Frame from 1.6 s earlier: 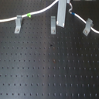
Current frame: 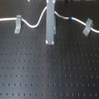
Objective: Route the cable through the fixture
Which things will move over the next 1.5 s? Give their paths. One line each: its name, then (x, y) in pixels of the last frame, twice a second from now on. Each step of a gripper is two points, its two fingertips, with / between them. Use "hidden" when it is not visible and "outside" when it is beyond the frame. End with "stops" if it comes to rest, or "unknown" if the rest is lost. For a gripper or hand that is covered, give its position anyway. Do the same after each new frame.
white cable: (49, 11) (49, 11) (49, 14) (48, 17)
robot gripper: (50, 11)/(50, 8) (52, 14)/(53, 11) (49, 17)/(49, 14) (46, 20)/(47, 17)

